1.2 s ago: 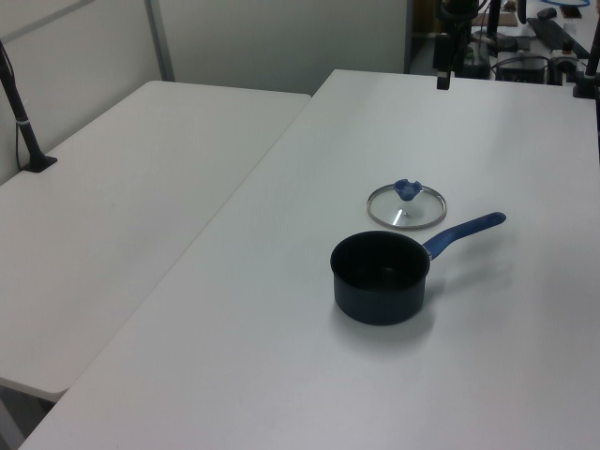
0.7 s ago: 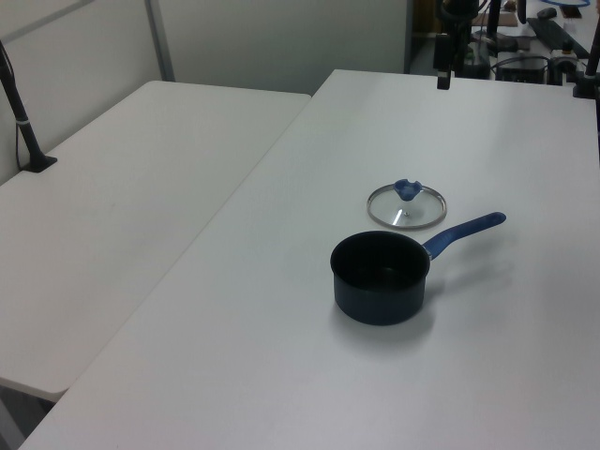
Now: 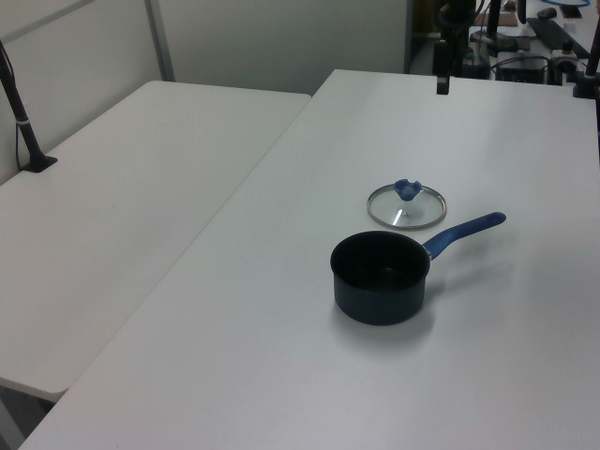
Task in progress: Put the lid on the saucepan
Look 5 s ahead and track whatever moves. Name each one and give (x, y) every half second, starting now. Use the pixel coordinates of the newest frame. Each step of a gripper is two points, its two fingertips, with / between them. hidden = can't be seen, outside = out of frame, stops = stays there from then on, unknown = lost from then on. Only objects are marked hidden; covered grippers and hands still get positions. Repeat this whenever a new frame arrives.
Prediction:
glass lid with blue knob: (406, 204) (406, 204) (406, 204) (406, 204) (406, 205) (406, 205) (404, 201) (391, 175) (380, 210) (378, 239) (379, 251)
gripper: (454, 78)/(442, 95) (429, 100)/(417, 118) (414, 143)/(403, 162) (412, 170)/(402, 190) (416, 176)/(408, 196) (411, 185)/(404, 203) (410, 186)/(404, 200) (399, 152)/(391, 166) (386, 183)/(378, 199) (386, 216)/(379, 234) (381, 223)/(374, 242)

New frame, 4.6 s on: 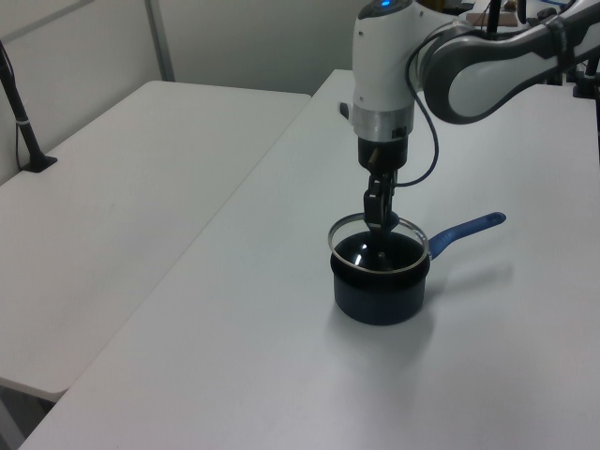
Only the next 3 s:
glass lid with blue knob: (378, 242) (379, 252) (381, 258) stops
gripper: (384, 217)/(377, 236) (382, 225)/(375, 244) (388, 231)/(381, 253) (383, 194)/(369, 221) (416, 112)/(403, 134) (441, 76)/(428, 95) (446, 75)/(431, 93)

